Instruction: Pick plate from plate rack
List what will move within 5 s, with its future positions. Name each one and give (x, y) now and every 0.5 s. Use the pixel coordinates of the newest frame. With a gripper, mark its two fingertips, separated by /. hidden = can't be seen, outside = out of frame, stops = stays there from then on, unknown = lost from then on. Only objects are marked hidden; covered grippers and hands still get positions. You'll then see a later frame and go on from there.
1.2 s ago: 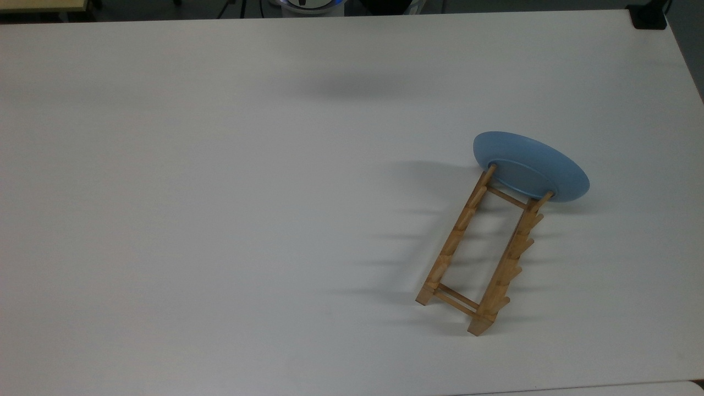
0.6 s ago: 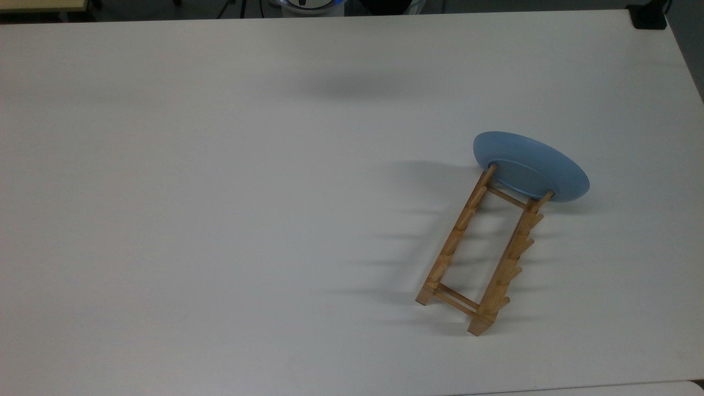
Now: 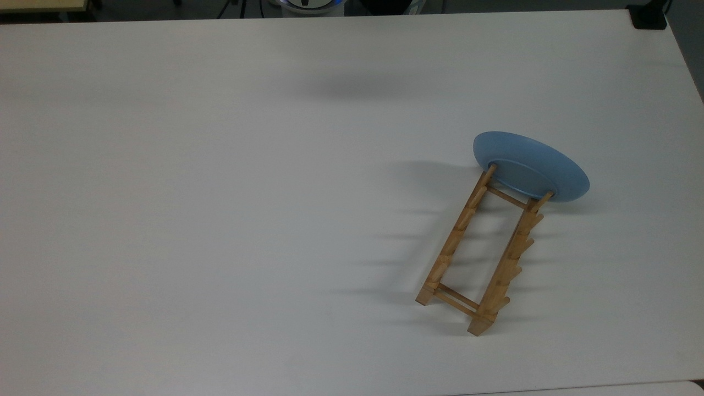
blue plate: (531, 166) (531, 166) (531, 166) (531, 166) (531, 166) (531, 166) (531, 166) (538, 167) (548, 166) (563, 154) (499, 121)
gripper: (240, 3)/(303, 4) (243, 15)/(305, 2) (317, 14)/outside (416, 27)/(474, 13) (462, 86)/(513, 83) (465, 121)/(513, 123) (474, 135)/(511, 137) (493, 144)/(511, 145) (505, 143)/(508, 143) (513, 126)/(517, 126) (453, 89)/(458, 89)

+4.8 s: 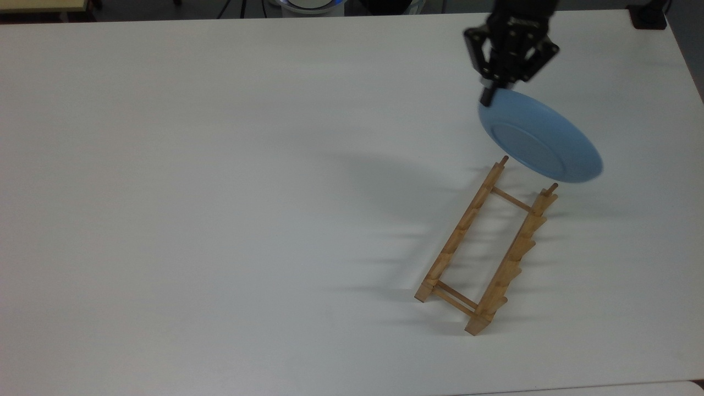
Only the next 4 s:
blue plate: (540, 135) (434, 102) (311, 82) (292, 106) (290, 128) (291, 136) stops
gripper: (485, 105)/(489, 105) (372, 75)/(377, 75) (253, 73)/(257, 72) (236, 102)/(240, 100) (239, 128)/(243, 127) (234, 136)/(249, 131) (195, 127)/(244, 120) (203, 39)/(258, 48) outside/(294, 5)

